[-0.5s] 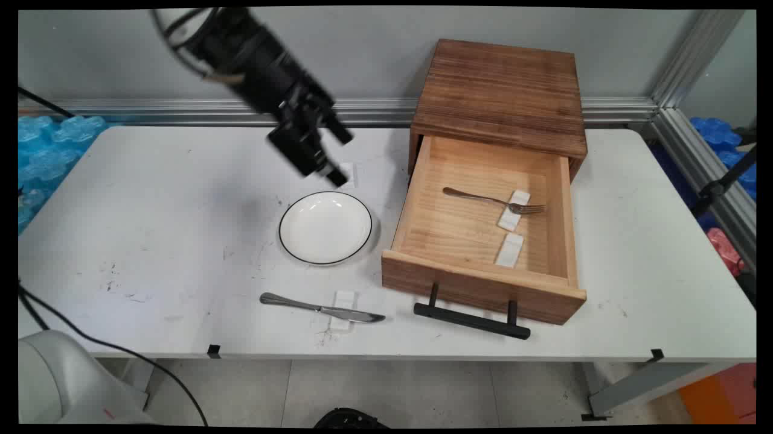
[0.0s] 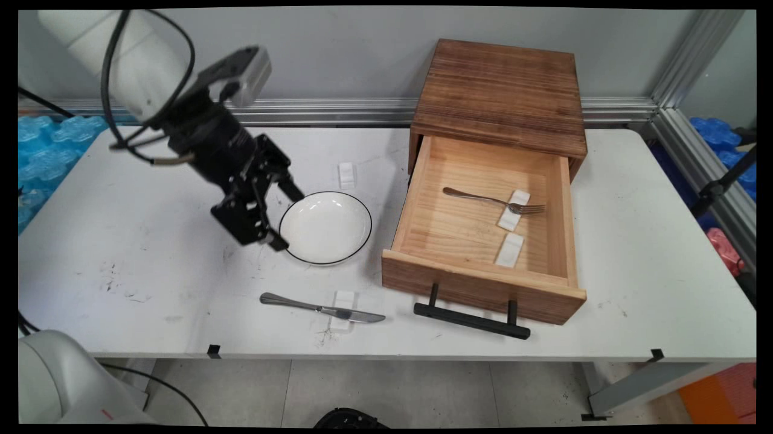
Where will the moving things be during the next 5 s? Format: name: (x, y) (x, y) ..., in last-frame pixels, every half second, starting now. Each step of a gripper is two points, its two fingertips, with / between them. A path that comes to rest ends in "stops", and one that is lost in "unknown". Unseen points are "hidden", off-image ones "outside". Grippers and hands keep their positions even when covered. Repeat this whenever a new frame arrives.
black robot gripper: (284, 247)/(300, 198) (280, 271)/(297, 221) (276, 295)/(295, 245) (276, 316)/(296, 265) (291, 322)/(309, 273) (304, 327)/(319, 279) (306, 328)/(321, 281) (306, 329)/(321, 284) (310, 325)/(321, 293) (312, 319)/(318, 302) (311, 316)/(315, 307)

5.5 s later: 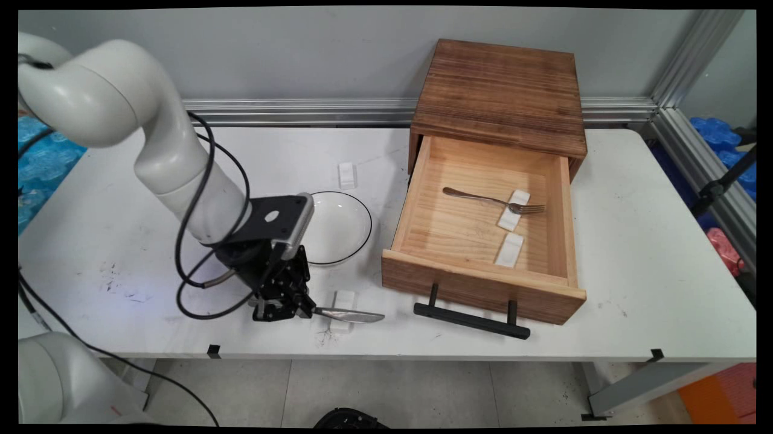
silver table knife: (316, 310) (340, 271) (363, 232) (394, 202) (441, 191) (476, 196) (489, 207) (489, 216) (489, 225) (488, 232) (487, 238)
black robot gripper: (308, 315)/(313, 306) (329, 276)/(334, 267) (350, 238)/(355, 228) (379, 208)/(385, 199) (426, 196)/(432, 188) (461, 201)/(466, 192) (474, 212)/(479, 203) (475, 221)/(479, 212) (476, 229)/(479, 221) (475, 235)/(479, 227) (475, 241)/(479, 234)

